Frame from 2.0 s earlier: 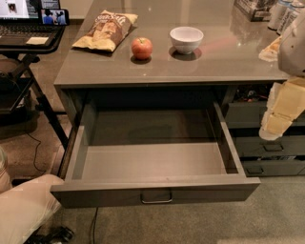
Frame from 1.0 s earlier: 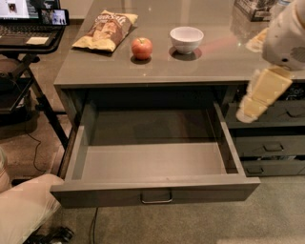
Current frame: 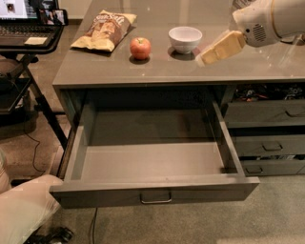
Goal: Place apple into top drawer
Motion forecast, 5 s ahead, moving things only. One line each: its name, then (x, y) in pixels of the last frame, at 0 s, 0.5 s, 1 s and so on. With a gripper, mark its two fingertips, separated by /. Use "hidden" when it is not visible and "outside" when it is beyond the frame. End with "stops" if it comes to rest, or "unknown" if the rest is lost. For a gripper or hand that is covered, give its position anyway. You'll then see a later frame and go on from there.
robot gripper: (199, 62)/(232, 25) (195, 61)/(228, 25) (181, 58)/(215, 24) (159, 56)/(192, 27) (148, 56)/(180, 29) (141, 55)/(173, 31) (134, 54)/(165, 32) (132, 54)/(163, 33) (129, 54)/(158, 33) (126, 54)/(154, 34) (126, 56)/(151, 38)

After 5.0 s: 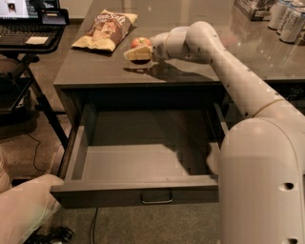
red apple: (142, 49) (140, 48) (142, 47) (145, 46) (149, 46) (153, 49) (154, 52) (149, 64) (142, 85) (134, 106) (131, 122)
robot gripper: (126, 56)/(151, 38) (129, 55)/(143, 42) (132, 54)/(145, 41) (135, 53)/(148, 40) (139, 54)/(151, 40) (143, 57)/(156, 43) (144, 61)/(156, 46) (139, 73)/(151, 58) (131, 95)/(143, 79) (124, 116)/(136, 101) (120, 132)/(132, 118)

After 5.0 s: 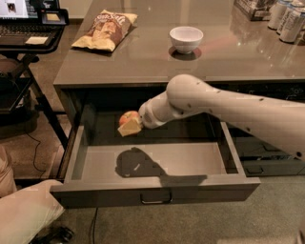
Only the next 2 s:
red apple: (131, 122) (129, 131) (130, 136) stops
robot gripper: (120, 132)/(132, 118) (119, 140)/(131, 126) (120, 144)/(132, 131) stops

